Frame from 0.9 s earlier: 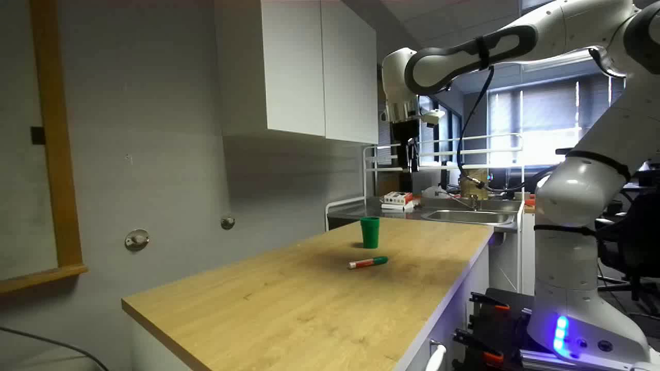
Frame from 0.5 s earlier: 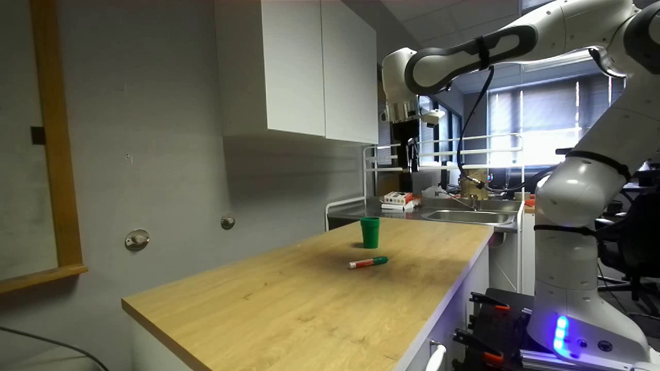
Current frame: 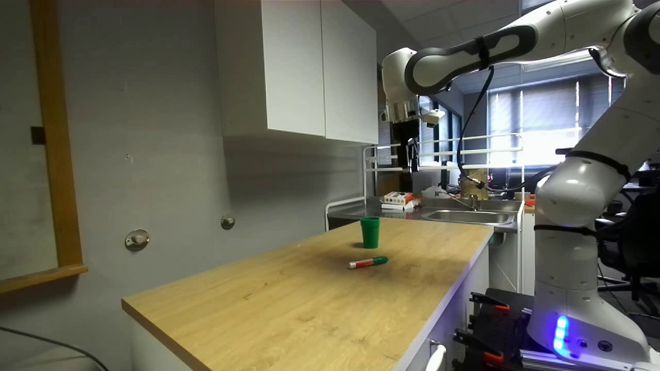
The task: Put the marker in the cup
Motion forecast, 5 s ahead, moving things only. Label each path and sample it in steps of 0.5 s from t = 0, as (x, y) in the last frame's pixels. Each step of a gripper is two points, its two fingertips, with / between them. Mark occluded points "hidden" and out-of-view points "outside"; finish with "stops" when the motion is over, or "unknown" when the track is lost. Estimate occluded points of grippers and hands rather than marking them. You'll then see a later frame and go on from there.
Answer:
gripper: (414, 170)/(408, 178) (414, 170)/(408, 178) (414, 170)/(408, 178) (412, 175)/(406, 184) (395, 187)/(391, 196) (375, 207)/(377, 216) (368, 224)/(375, 232) (359, 234)/(370, 241) (354, 244)/(366, 251) (352, 254)/(365, 261) (352, 257)/(365, 264)

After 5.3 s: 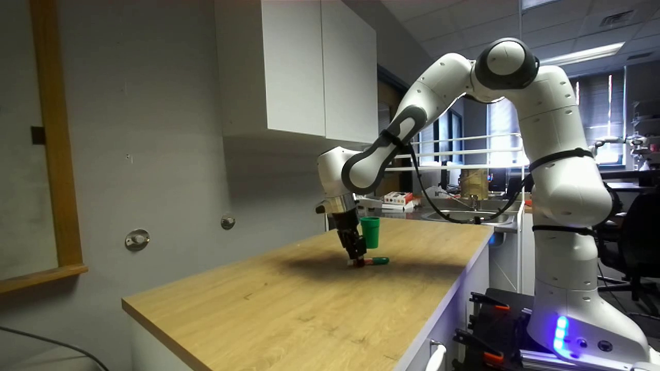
marker with green cap: (368, 262) (366, 248) (364, 235) (366, 212) (367, 196) (367, 191) (368, 195) (369, 200) (371, 205) (373, 210) (371, 221)
gripper: (354, 258)/(361, 263) (356, 259)/(359, 261) (355, 237)/(357, 239) (355, 207)/(355, 209) (360, 191)/(358, 194) (362, 184)/(358, 186) (364, 190)/(359, 191) (371, 192)/(366, 193) (374, 194)/(369, 195) (374, 198)/(369, 199) (380, 195)/(364, 199)

